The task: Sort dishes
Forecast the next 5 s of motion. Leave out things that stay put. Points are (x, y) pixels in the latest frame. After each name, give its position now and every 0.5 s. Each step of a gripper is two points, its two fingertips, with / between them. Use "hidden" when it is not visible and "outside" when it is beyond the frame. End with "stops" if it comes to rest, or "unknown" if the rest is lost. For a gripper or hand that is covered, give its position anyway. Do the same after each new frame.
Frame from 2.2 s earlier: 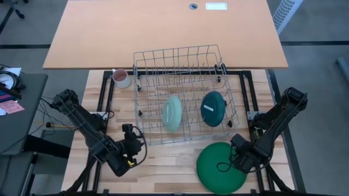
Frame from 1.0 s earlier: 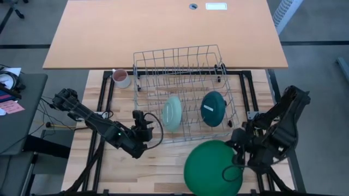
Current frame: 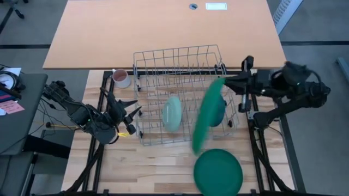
large green plate: (208, 115) (196, 94) (185, 72) (179, 62) (178, 59) (177, 57) (178, 55) (179, 53) (178, 51) (176, 56) (177, 62)
robot's left gripper: (138, 101)/(141, 106) (156, 111)/(160, 120) (150, 92)/(159, 101) (156, 90)/(165, 99) (153, 79)/(163, 86) (151, 75)/(158, 79) (154, 74)/(154, 74) (154, 70)/(159, 73) (152, 67)/(158, 69) (151, 71)/(157, 74) (148, 70)/(156, 73)
robot's right gripper: (220, 78)/(220, 78) (213, 57)/(213, 57) (206, 45)/(206, 45) (206, 42)/(206, 42) (203, 41)/(203, 41) (204, 44)/(204, 44) (203, 48)/(203, 48) (203, 48)/(203, 48) stops

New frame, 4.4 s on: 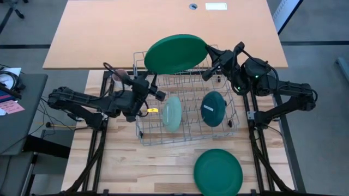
large green plate: (176, 54) (177, 60) (178, 66) (179, 72) (172, 80) (166, 99) (156, 114) (144, 123) (133, 132) (127, 137) (130, 136)
robot's left gripper: (151, 70)/(158, 73) (148, 70)/(156, 73) (151, 71)/(152, 71) (154, 72)/(154, 72) (150, 70)/(150, 71) (142, 81)/(142, 81) (144, 99)/(144, 99) (150, 105)/(150, 105) (129, 90)/(129, 90) (121, 109)/(120, 109) (137, 115)/(137, 115)
robot's right gripper: (204, 49)/(204, 49) (203, 50)/(203, 50) (203, 53)/(203, 53) (199, 65)/(204, 60) (208, 86)/(216, 77) (212, 102)/(218, 93) (208, 105)/(214, 97) (209, 104)/(213, 96) (212, 110)/(215, 102) stops

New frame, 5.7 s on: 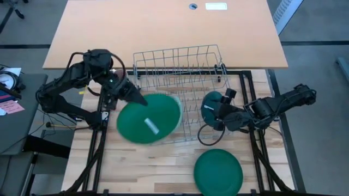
large green plate: (148, 118) (158, 108) (160, 102) (167, 88) (164, 71) (158, 53) (161, 54) (163, 58) (165, 65) (168, 75) (171, 85)
robot's left gripper: (147, 106)/(147, 106) (153, 101)/(153, 101) (157, 92)/(157, 92) (159, 70)/(159, 70) (138, 32)/(139, 32) (131, 35)/(131, 35) (140, 55)/(140, 55) (142, 53)/(142, 53) (142, 60)/(142, 60) (145, 68)/(146, 68) (150, 78)/(150, 78)
robot's right gripper: (207, 108)/(210, 100) (207, 108)/(210, 100) (207, 108)/(210, 100) (207, 108)/(210, 100) (206, 108)/(209, 100) (206, 105)/(209, 98) (206, 105)/(209, 97) (206, 105)/(210, 97) (206, 105)/(209, 97) (204, 107)/(208, 100) (204, 117)/(207, 109)

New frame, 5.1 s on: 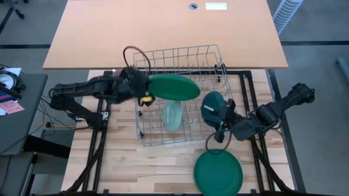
large green plate: (172, 87) (168, 94) (167, 99) (168, 102) (168, 103) (168, 103) (169, 102) (170, 102) (171, 101) (174, 103) (176, 105)
robot's left gripper: (150, 80)/(150, 81) (142, 87)/(143, 87) (142, 91)/(143, 91) (145, 96)/(145, 96) (145, 96)/(145, 96) (145, 96)/(145, 96) (145, 96)/(145, 96) (146, 96)/(146, 96) (147, 96)/(147, 97) (150, 98)/(150, 98) (152, 101)/(153, 101)
robot's right gripper: (204, 120)/(208, 113) (206, 127)/(209, 120) (204, 121)/(207, 113) (203, 122)/(206, 114) (191, 138)/(192, 128) (208, 141)/(207, 132) (206, 123)/(207, 114) (198, 120)/(200, 111) (198, 114)/(202, 106) (198, 112)/(202, 104) (199, 107)/(201, 102)

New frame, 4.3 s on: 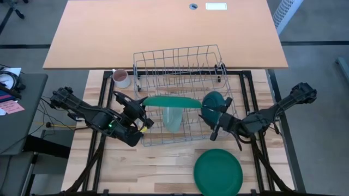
large green plate: (172, 102) (175, 104) (178, 106) (181, 107) (182, 110) (183, 112) (185, 116) (188, 121) (190, 126) stops
robot's left gripper: (149, 98)/(149, 98) (150, 98)/(151, 98) (155, 102)/(155, 103) (156, 105)/(157, 106) (158, 114)/(160, 119) (158, 119)/(160, 124) (156, 123)/(158, 128) (150, 126)/(151, 131) (146, 121)/(148, 126) (141, 110)/(144, 115) (135, 104)/(138, 108)
robot's right gripper: (198, 114)/(202, 106) (199, 108)/(202, 101) (199, 106)/(201, 102) (201, 102)/(202, 101) (203, 100)/(203, 99) (203, 99)/(203, 99) (203, 100)/(204, 99) (209, 106)/(210, 105) (212, 110)/(212, 109) stops

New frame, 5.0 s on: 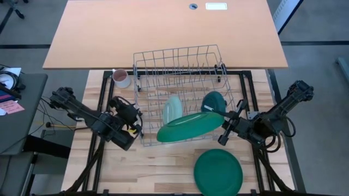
large green plate: (190, 127) (212, 141) (233, 155) (242, 160) (218, 141) (193, 112) (194, 93) (195, 75) (178, 75) (170, 62) (165, 61)
robot's left gripper: (135, 104)/(138, 108) (133, 99)/(137, 102) (130, 93)/(134, 97) (129, 86)/(133, 90) (129, 90)/(133, 93) (129, 90)/(132, 94) (129, 86)/(133, 90) (130, 86)/(134, 89) (136, 89)/(139, 93) (133, 85)/(137, 88) (126, 80)/(130, 83)
robot's right gripper: (212, 111)/(212, 110) (210, 121)/(210, 120) (238, 148)/(238, 147) (256, 136)/(256, 136) (217, 117)/(217, 116) (218, 70)/(218, 69) (229, 28)/(229, 27) (202, 58)/(202, 57) (185, 60)/(185, 59) (189, 45)/(189, 44) (174, 48)/(175, 47)

